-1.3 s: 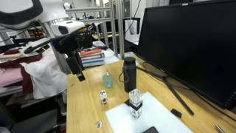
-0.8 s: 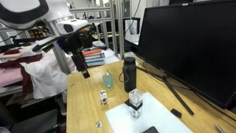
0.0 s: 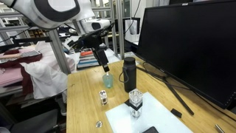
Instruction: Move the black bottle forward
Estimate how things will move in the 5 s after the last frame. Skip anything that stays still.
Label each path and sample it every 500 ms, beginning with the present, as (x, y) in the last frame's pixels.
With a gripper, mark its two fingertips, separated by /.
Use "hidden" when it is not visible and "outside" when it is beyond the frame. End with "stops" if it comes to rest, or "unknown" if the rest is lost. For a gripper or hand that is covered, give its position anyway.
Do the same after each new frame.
black bottle: (130, 75) (130, 75) (130, 75) (130, 75) (130, 75) (130, 75) (130, 75) (130, 75) (130, 74) (125, 70) (115, 66)
gripper: (108, 70)/(102, 65) (110, 68)/(104, 63) (120, 69)/(112, 63) (126, 70)/(116, 66) (128, 72)/(118, 68) (128, 73)/(121, 70) (129, 73)/(121, 71) (128, 72)/(124, 71) (128, 71)/(124, 71) (125, 67)/(121, 66) (122, 57)/(118, 56)

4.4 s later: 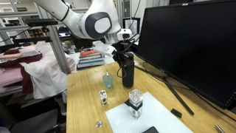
black bottle: (128, 71) (117, 67) (106, 64) (94, 63) (83, 75) (81, 82) (80, 83) (79, 83) stops
gripper: (126, 68)/(122, 67) (123, 59)/(119, 58) (110, 53)/(106, 53) (90, 58)/(85, 58) (79, 70)/(74, 70) (80, 80)/(75, 78) (82, 78)/(73, 76) (83, 76)/(69, 73) (83, 76)/(69, 73) (80, 71)/(66, 69) (77, 64)/(61, 62)

